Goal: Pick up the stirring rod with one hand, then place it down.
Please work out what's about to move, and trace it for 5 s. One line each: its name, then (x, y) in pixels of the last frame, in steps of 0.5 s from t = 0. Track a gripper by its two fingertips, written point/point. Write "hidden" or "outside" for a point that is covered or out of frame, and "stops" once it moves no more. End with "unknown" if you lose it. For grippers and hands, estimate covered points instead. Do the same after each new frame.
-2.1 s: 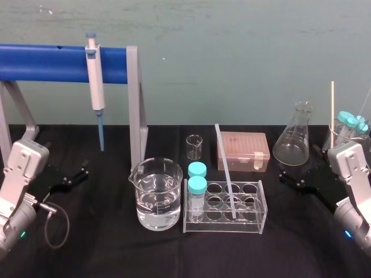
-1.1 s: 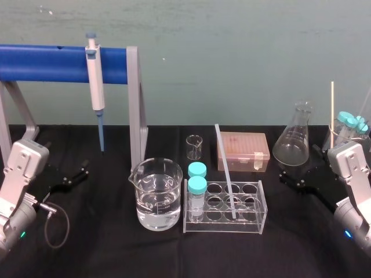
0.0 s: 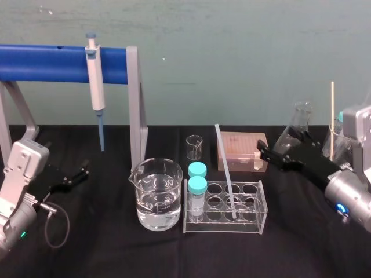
white stirring rod: (225, 171) (225, 171) (225, 171) (225, 171) (225, 171) (226, 171) (226, 168) (225, 160) (237, 130) (256, 96) (262, 97)
robot's right gripper: (256, 142)/(286, 129) (215, 141)/(240, 128) (201, 148)/(225, 137) (200, 150)/(224, 140) (205, 147)/(220, 141) (212, 145)/(216, 144) (213, 145)/(215, 144) (207, 141)/(210, 139) (223, 100)/(225, 98) (248, 64)/(251, 62) (252, 70)/(254, 68)

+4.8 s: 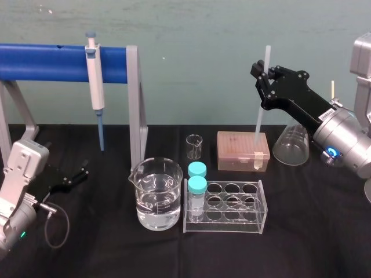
white stirring rod: (262, 95) (261, 100) (260, 105) (259, 108) (258, 111) (255, 116) (245, 131) (237, 142) (230, 153) (228, 161) (228, 164)
robot's right gripper: (252, 67)/(255, 66) (251, 73)/(254, 71) (249, 77)/(252, 75) (248, 81)/(251, 79) (247, 84)/(249, 82) (245, 88)/(247, 87) (232, 104)/(234, 103) (224, 118)/(226, 116) (216, 127)/(218, 125) (213, 138)/(214, 136) (214, 141)/(216, 140)

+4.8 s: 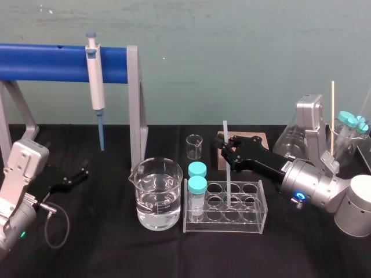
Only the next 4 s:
white stirring rod: (228, 164) (229, 165) (226, 168) (223, 170) stops
robot's right gripper: (213, 140)/(215, 139) (215, 142)/(217, 140) (213, 142)/(218, 139) (206, 145)/(221, 135) (204, 148)/(225, 132) (254, 129)/(284, 119) (265, 148)/(296, 141) stops

